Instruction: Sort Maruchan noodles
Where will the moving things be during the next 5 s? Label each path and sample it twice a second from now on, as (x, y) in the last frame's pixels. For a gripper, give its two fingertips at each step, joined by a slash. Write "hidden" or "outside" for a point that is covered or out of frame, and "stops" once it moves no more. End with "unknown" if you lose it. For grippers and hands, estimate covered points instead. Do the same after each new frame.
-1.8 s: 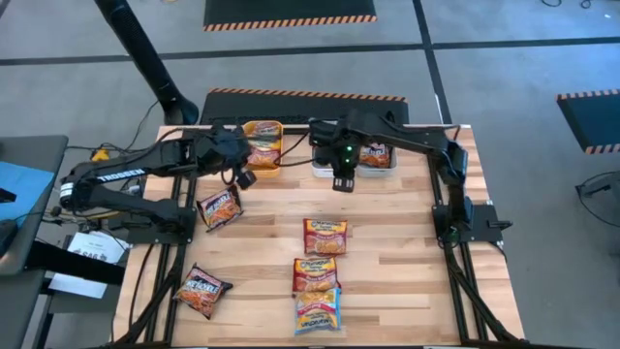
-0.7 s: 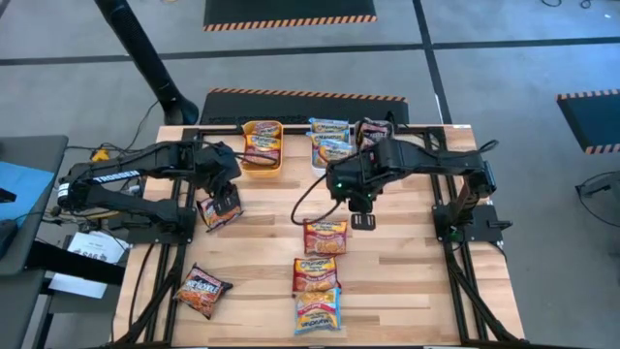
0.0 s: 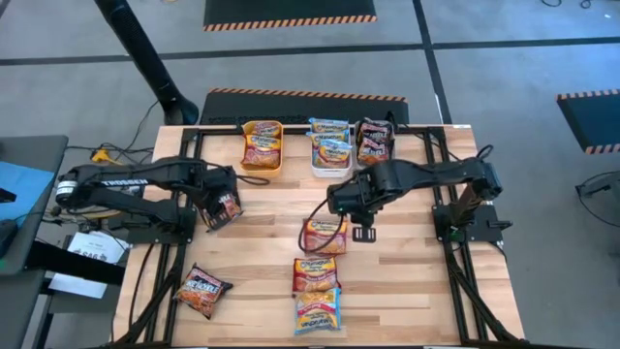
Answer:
red and yellow Maruchan noodle packet: (325, 237) (325, 237) (325, 237) (325, 236) (325, 235) (325, 234) (322, 235) (314, 237) (306, 237) (295, 227) (285, 217)
robot's left gripper: (218, 206)/(222, 213) (218, 209)/(222, 216) (221, 209)/(225, 216) (223, 209)/(227, 216) (224, 209)/(228, 216) (225, 209)/(229, 216) (225, 209)/(229, 216) (233, 209)/(237, 215) (250, 210)/(253, 215) (264, 195)/(267, 199) (268, 195)/(271, 198)
robot's right gripper: (357, 216)/(357, 208) (357, 220)/(358, 213) (349, 224)/(350, 216) (331, 229)/(331, 217) (330, 236)/(329, 222) (327, 238)/(327, 226) (327, 233)/(327, 232) (316, 229)/(315, 229) (306, 230)/(306, 230) (298, 221)/(298, 221) (292, 210)/(292, 210)

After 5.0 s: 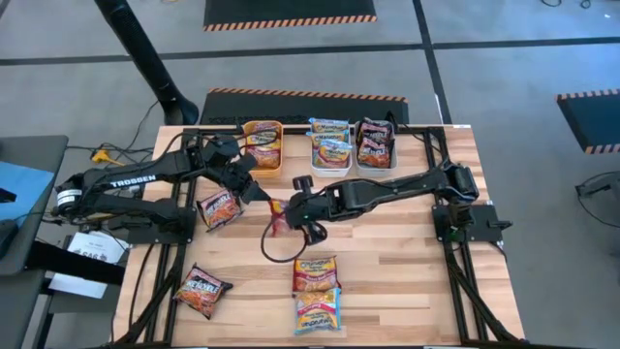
red and yellow Maruchan noodle packet: (285, 217) (281, 218) (278, 218) (276, 217) (275, 216) (274, 214) (275, 205) (277, 195) (269, 176) (260, 154) (263, 153)
robot's left gripper: (268, 195)/(271, 198) (270, 195)/(273, 198) (270, 196)/(272, 199) (270, 202)/(271, 205) (270, 207)/(269, 210) (270, 207)/(270, 207) (272, 201)/(272, 201) (270, 191)/(270, 191) (264, 162)/(264, 162) (252, 141)/(252, 141) (258, 143)/(258, 143)
robot's right gripper: (292, 210)/(292, 210) (285, 203)/(285, 202) (282, 206)/(282, 206) (280, 209)/(280, 208) (278, 206)/(278, 205) (277, 204)/(277, 204) (282, 198)/(282, 192) (295, 195)/(295, 183) (303, 195)/(303, 183) (303, 188)/(304, 177) (303, 186)/(304, 175)

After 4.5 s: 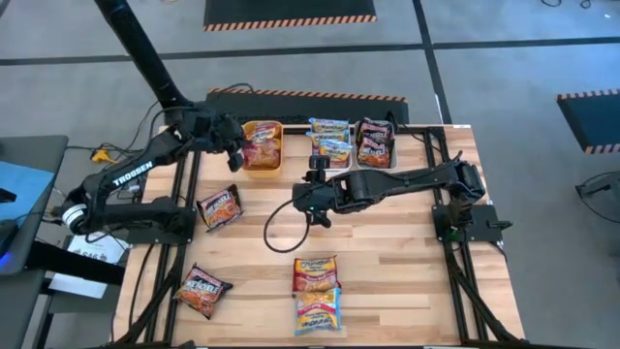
robot's left gripper: (252, 141)/(252, 141) (258, 143)/(258, 143) (257, 144)/(258, 146) (251, 140)/(256, 146) (262, 147)/(265, 153) (261, 158)/(264, 163) (262, 165)/(265, 169) (261, 157)/(264, 160) (264, 157)/(267, 160) (264, 154)/(266, 157) (248, 159)/(251, 162)
robot's right gripper: (303, 188)/(304, 177) (303, 186)/(304, 175) (303, 186)/(304, 175) (305, 186)/(306, 175) (307, 189)/(308, 177) (307, 189)/(308, 177) (307, 189)/(308, 177) (306, 189)/(308, 178) (306, 189)/(308, 178) (306, 190)/(307, 179) (324, 191)/(326, 180)

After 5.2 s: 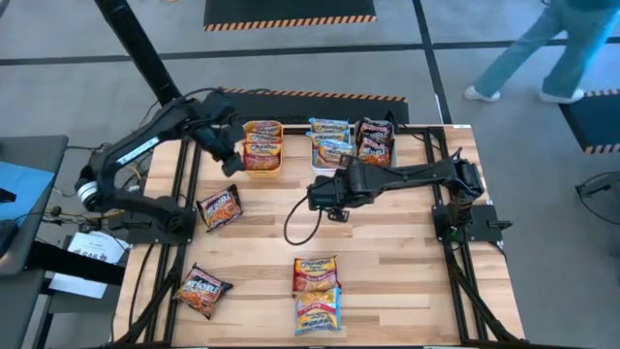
black and orange noodle packet: (220, 207) (220, 207) (220, 207) (220, 207) (220, 207) (220, 207) (220, 207) (225, 206) (232, 205) (246, 217) (262, 232)
robot's left gripper: (243, 165)/(245, 168) (225, 175)/(228, 178) (219, 190)/(223, 195) (219, 195)/(223, 200) (217, 196)/(222, 203) (218, 207)/(224, 214) (218, 209)/(224, 216) (218, 210)/(224, 216) (228, 213)/(228, 213) (248, 224)/(248, 224) (261, 235)/(261, 235)
robot's right gripper: (339, 187)/(341, 176) (370, 186)/(374, 176) (387, 186)/(394, 177) (381, 205)/(386, 195) (378, 206)/(383, 196) (379, 210)/(383, 200) (379, 210)/(383, 200) (378, 210)/(382, 200) (377, 212)/(381, 202) (371, 217)/(375, 207) (359, 220)/(363, 210)

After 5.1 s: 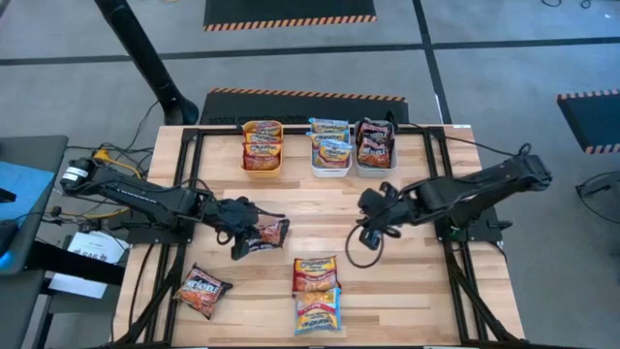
black and orange noodle packet: (265, 236) (266, 238) (267, 241) (270, 243) (272, 242) (275, 239) (275, 234) (278, 231) (280, 231) (282, 231) (286, 226)
robot's left gripper: (262, 236)/(262, 236) (261, 243)/(261, 243) (262, 244)/(262, 244) (265, 242)/(265, 242) (269, 241)/(269, 241) (271, 238)/(271, 238) (272, 233)/(272, 233) (275, 231)/(275, 231) (281, 228)/(281, 228) stops
robot's right gripper: (356, 222)/(361, 212) (334, 238)/(338, 227) (304, 242)/(307, 237) (299, 232)/(302, 229) (300, 242)/(296, 231) (296, 246)/(291, 233) (296, 243)/(290, 230) (295, 236)/(291, 224) (288, 235)/(285, 223) (288, 231)/(287, 225) (293, 225)/(293, 225)

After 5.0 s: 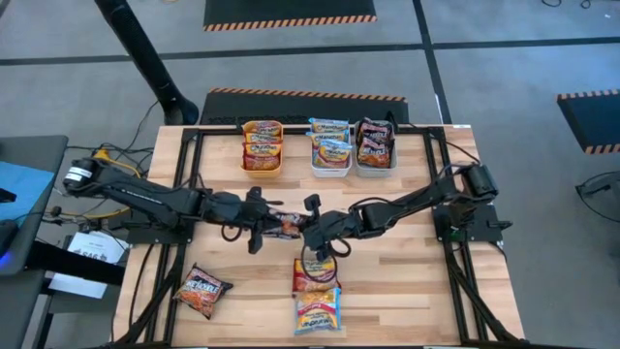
black and orange noodle packet: (286, 226) (291, 227) (302, 219) (313, 208) (315, 187) (320, 179) (332, 182) (340, 193) (338, 186) (336, 177) (335, 173)
robot's left gripper: (284, 224)/(284, 224) (278, 216)/(278, 216) (278, 195)/(278, 202) (278, 178)/(279, 180) (279, 174)/(278, 172) (290, 183)/(290, 182) (302, 187)/(303, 186) (306, 181)/(305, 180) stops
robot's right gripper: (293, 225)/(293, 225) (298, 222)/(297, 222) (303, 223)/(303, 223) (319, 203)/(319, 203) (323, 176)/(323, 176) (327, 171)/(327, 170) (338, 175)/(338, 174) (347, 183)/(347, 182) (347, 176)/(347, 176) (344, 166)/(344, 166) (342, 163)/(342, 163)

